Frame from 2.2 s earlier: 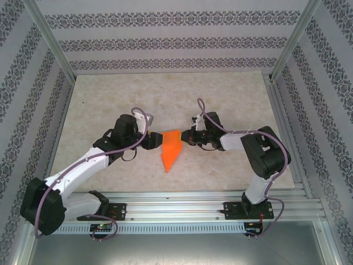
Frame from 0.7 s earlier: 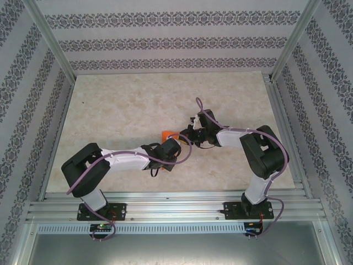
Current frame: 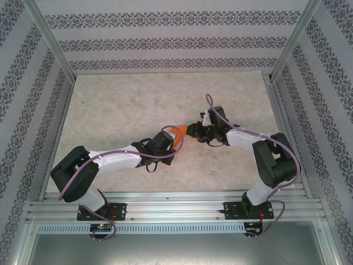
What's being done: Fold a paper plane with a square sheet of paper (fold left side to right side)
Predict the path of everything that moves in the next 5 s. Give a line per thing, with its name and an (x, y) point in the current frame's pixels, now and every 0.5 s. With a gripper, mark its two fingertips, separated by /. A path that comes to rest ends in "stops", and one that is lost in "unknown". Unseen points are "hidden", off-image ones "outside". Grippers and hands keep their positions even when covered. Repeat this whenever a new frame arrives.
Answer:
robot's left gripper: (171, 154)/(171, 154) (172, 153)/(173, 153) (176, 151)/(177, 151) (174, 151)/(175, 151) (175, 150)/(175, 150) (175, 150)/(175, 150) (169, 146)/(173, 144) (169, 136)/(174, 134) (172, 134)/(173, 134) stops
robot's right gripper: (185, 133)/(188, 136) (187, 133)/(193, 137) (192, 133)/(194, 135) (184, 136)/(188, 139) (177, 137)/(181, 140) (175, 138)/(178, 141) (174, 138)/(178, 141) (174, 138)/(178, 141) (174, 138)/(178, 141) (176, 139)/(180, 141) (178, 140)/(181, 142)

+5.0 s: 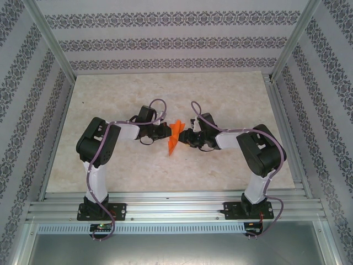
robot's right gripper: (178, 140)/(181, 142) (172, 143)/(174, 145) (169, 143)/(171, 145) (168, 144)/(170, 146) (167, 143)/(169, 144) (166, 142)/(168, 144) (165, 142)/(168, 144) (178, 131)/(182, 134) (180, 128)/(185, 131) (178, 127)/(183, 130) (183, 129)/(188, 132)

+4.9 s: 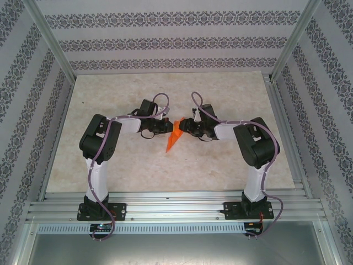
orange folded paper: (176, 133) (176, 135) (176, 137) (176, 140) (176, 140) (176, 140) (176, 140) (178, 140) (179, 140) stops
robot's left gripper: (174, 130)/(174, 130) (175, 131)/(175, 131) (178, 139)/(178, 139) (177, 135)/(183, 134) (168, 139)/(177, 142) (168, 148)/(176, 154) (168, 145)/(174, 150) (169, 148)/(172, 150) (172, 151)/(173, 151) (176, 150)/(176, 151) (177, 152)/(178, 152)
robot's right gripper: (179, 127)/(185, 130) (193, 131)/(198, 133) (188, 136)/(192, 139) (188, 137)/(191, 139) (187, 137)/(190, 139) (187, 137)/(190, 139) (187, 137)/(190, 139) (187, 137)/(190, 139) (188, 137)/(191, 139) (192, 135)/(194, 137) (182, 134)/(185, 136)

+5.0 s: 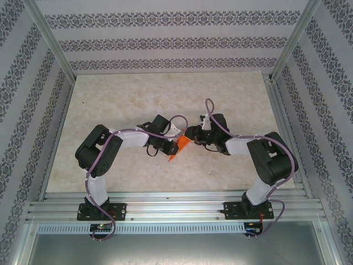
robot's left gripper: (177, 152)/(178, 152) (179, 152)/(179, 152) (179, 151)/(183, 153) (178, 141)/(183, 143) (182, 141)/(183, 142) (182, 141)/(183, 141) (182, 141)/(183, 141) (183, 141)/(183, 141) (182, 141)/(184, 142) (173, 146)/(177, 148) (178, 150)/(182, 152)

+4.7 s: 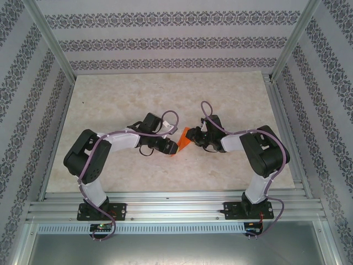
robot's right gripper: (186, 136)/(189, 138) (186, 136)/(189, 138) (186, 136)/(189, 138) (189, 136)/(192, 138) (187, 141)/(190, 143) (180, 145)/(183, 147) stops

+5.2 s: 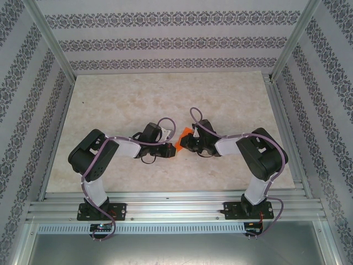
robot's left gripper: (176, 154)/(176, 154) (176, 154)/(176, 154) (176, 154)/(176, 154) (176, 154)/(176, 154) (173, 156)/(173, 156) (166, 162)/(166, 162) (179, 146)/(179, 146) (178, 154)/(178, 154) stops
robot's right gripper: (181, 144)/(182, 145) (191, 134)/(193, 134) (202, 125)/(204, 125) (184, 138)/(186, 139) (185, 140)/(187, 141) (187, 138)/(189, 139) (187, 138)/(189, 139) (187, 135)/(189, 136) (180, 147)/(181, 148) (179, 146)/(180, 146) (178, 143)/(179, 144)

